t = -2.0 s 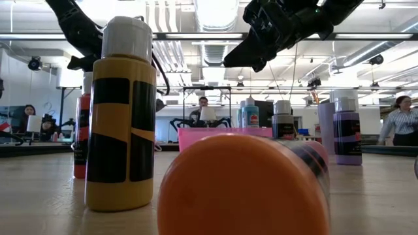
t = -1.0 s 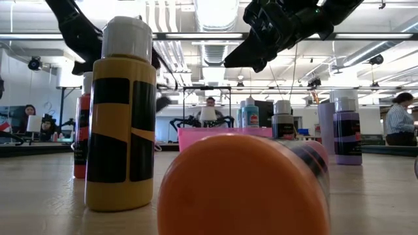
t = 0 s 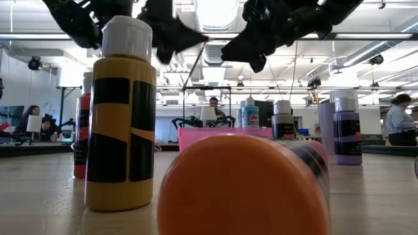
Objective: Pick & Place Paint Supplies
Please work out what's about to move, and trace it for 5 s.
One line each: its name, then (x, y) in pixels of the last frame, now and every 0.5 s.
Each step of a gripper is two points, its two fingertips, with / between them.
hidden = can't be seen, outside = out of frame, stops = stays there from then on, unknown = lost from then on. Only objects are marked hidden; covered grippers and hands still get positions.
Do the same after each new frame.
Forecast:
thin black paintbrush with orange bristles: (195, 65) (191, 46) (191, 44) (195, 52) (195, 52) (193, 55) (204, 55) (252, 58) (295, 61) (313, 69) (320, 73)
robot's left gripper: (209, 37)/(209, 37) (206, 14)/(206, 14) (206, 12)/(206, 12) (210, 15)/(210, 15) (212, 16)/(212, 16) (213, 17)/(213, 17) (211, 17)/(210, 12) (200, 34)/(203, 29) stops
robot's right gripper: (222, 50)/(221, 56) (214, 28)/(214, 38) (211, 14)/(211, 25) (207, 19)/(207, 27) (205, 17)/(205, 24) (205, 22)/(205, 23) (206, 28)/(206, 28) (252, 47)/(252, 47) (300, 36)/(300, 36) (313, 47)/(314, 47) (318, 48)/(318, 48)

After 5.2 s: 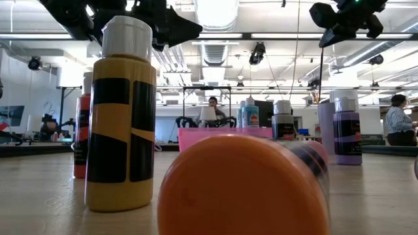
thin black paintbrush with orange bristles: (321, 72) (329, 89) (332, 106) (332, 116) (332, 119) (330, 120) stops
robot's left gripper: (200, 35)/(203, 29) (200, 36)/(203, 30) (200, 36)/(203, 30) (200, 35)/(203, 30) (200, 36)/(203, 30) (200, 35)/(203, 30) (200, 35)/(203, 30) (200, 35)/(203, 30) (199, 46)/(202, 38) (191, 75)/(195, 65) (169, 97)/(179, 88)
robot's right gripper: (320, 47)/(320, 47) (326, 64)/(326, 64) (326, 82)/(326, 82) (329, 94)/(329, 94) (331, 97)/(331, 97) (325, 92)/(333, 92) (311, 63)/(323, 64) (276, 27)/(281, 32) (268, 26)/(269, 30) (259, 44)/(259, 44) (282, 60)/(282, 60)

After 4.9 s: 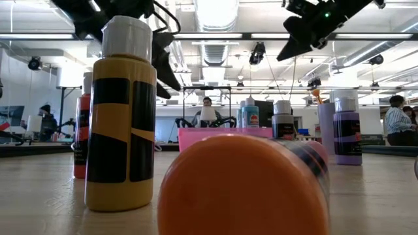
thick black paintbrush with silver ferrule: hidden hidden hidden hidden hidden hidden (178, 157) (196, 109) (212, 67) (215, 51) (213, 53)
robot's left gripper: (170, 97)/(179, 89) (166, 120)/(178, 113) (179, 141)/(193, 135) (182, 153)/(197, 148) (186, 155)/(200, 151) (191, 154)/(195, 153) (193, 152)/(193, 152) (209, 106)/(209, 106) (234, 38)/(234, 38) (230, 24)/(230, 24) (228, 24)/(228, 24)
robot's right gripper: (278, 60)/(278, 60) (285, 61)/(285, 61) (285, 61)/(285, 61) (286, 62)/(286, 62) (286, 62)/(286, 62) (286, 62)/(286, 62) (286, 63)/(286, 63) (283, 61)/(283, 61) (258, 28)/(258, 28) (238, 26)/(236, 36) (222, 31)/(223, 44)

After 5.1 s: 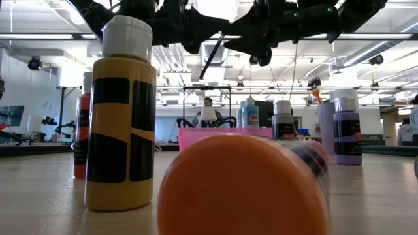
thick black paintbrush with silver ferrule: (213, 54) (213, 54) (213, 55) (214, 56) (229, 59) (272, 63) (309, 67) (320, 72) (325, 79) (328, 92) (331, 109)
robot's left gripper: (228, 24)/(228, 24) (229, 25)/(229, 25) (229, 25)/(229, 25) (229, 28)/(229, 25) (217, 34)/(217, 26) (206, 51)/(210, 47) stops
robot's right gripper: (222, 32)/(224, 44) (222, 31)/(223, 38) (223, 35)/(223, 35) (223, 35)/(223, 36) (238, 33)/(238, 34) (294, 41)/(294, 41) (309, 47)/(309, 47) (322, 55)/(322, 55) (324, 58)/(325, 58) (325, 72)/(326, 72) (331, 90)/(331, 90)

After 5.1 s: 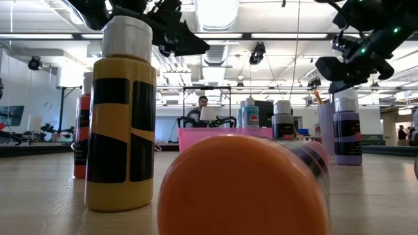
thick black paintbrush with silver ferrule: (332, 112) (333, 117) (333, 120) (331, 122) stops
robot's left gripper: (206, 52)/(209, 48) (206, 52)/(209, 48) (206, 52)/(209, 48) (206, 52)/(209, 48) (206, 52)/(209, 48) (206, 52)/(209, 48) (206, 52)/(209, 48) (205, 55)/(209, 50) (197, 74)/(202, 67) (183, 107)/(189, 101) (128, 77)/(124, 70)
robot's right gripper: (330, 93)/(331, 93) (331, 99)/(332, 99) (333, 101)/(333, 101) (329, 100)/(336, 100) (321, 84)/(331, 84) (305, 55)/(311, 57) (279, 30)/(280, 33) (270, 16)/(270, 17) (267, 17)/(267, 17) (260, 37)/(260, 37) (254, 59)/(254, 59)

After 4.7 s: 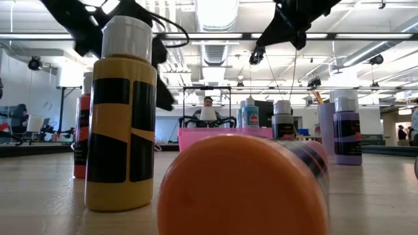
robot's left gripper: (170, 108)/(171, 101) (90, 44)/(79, 28) outside outside outside outside outside outside outside outside outside
robot's right gripper: (257, 46)/(257, 46) (253, 66)/(253, 66) (246, 75)/(246, 75) (247, 72)/(247, 72) (247, 72)/(247, 72) (246, 72)/(246, 72) (243, 68)/(243, 68) (241, 65)/(241, 65) stops

